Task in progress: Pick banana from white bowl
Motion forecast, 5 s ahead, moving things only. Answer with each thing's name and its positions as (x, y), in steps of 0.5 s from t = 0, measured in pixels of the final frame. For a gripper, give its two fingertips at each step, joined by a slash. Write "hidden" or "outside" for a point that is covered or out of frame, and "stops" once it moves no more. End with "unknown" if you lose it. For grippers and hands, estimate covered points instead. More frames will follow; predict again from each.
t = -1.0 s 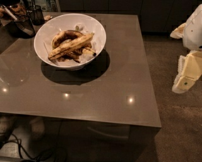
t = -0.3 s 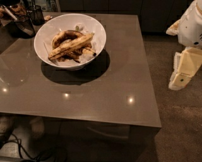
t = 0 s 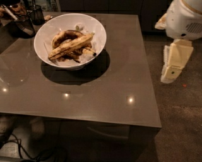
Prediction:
robot gripper: (166, 81)/(157, 27) (153, 73)/(141, 20) (149, 70)/(135, 17) (134, 57)/(118, 7) (116, 46)/(98, 0) (115, 48)/(96, 1) (107, 47)/(90, 8) (95, 45)/(80, 13) (86, 44)/(72, 13) (79, 46)/(65, 17) (74, 48)/(62, 24)

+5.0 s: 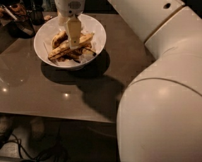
brown-spotted banana: (71, 46) (71, 46) (71, 46) (71, 46) (71, 46) (71, 46) (71, 46) (70, 47) (69, 47) (73, 45) (77, 43)
robot gripper: (74, 48)/(62, 24) (72, 50)/(61, 28) (70, 52)/(60, 34) (70, 54)/(61, 37) (72, 56)/(63, 39) (72, 56)/(65, 42) (71, 54)/(67, 44) (71, 53)/(67, 45) (71, 53)/(68, 44) (76, 53)/(72, 44) (80, 52)/(77, 43)

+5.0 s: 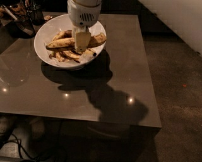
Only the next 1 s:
brown-spotted banana: (77, 43) (78, 39) (81, 43)
robot gripper: (80, 52)/(77, 43) (82, 49)/(79, 39) (86, 53)/(81, 43)

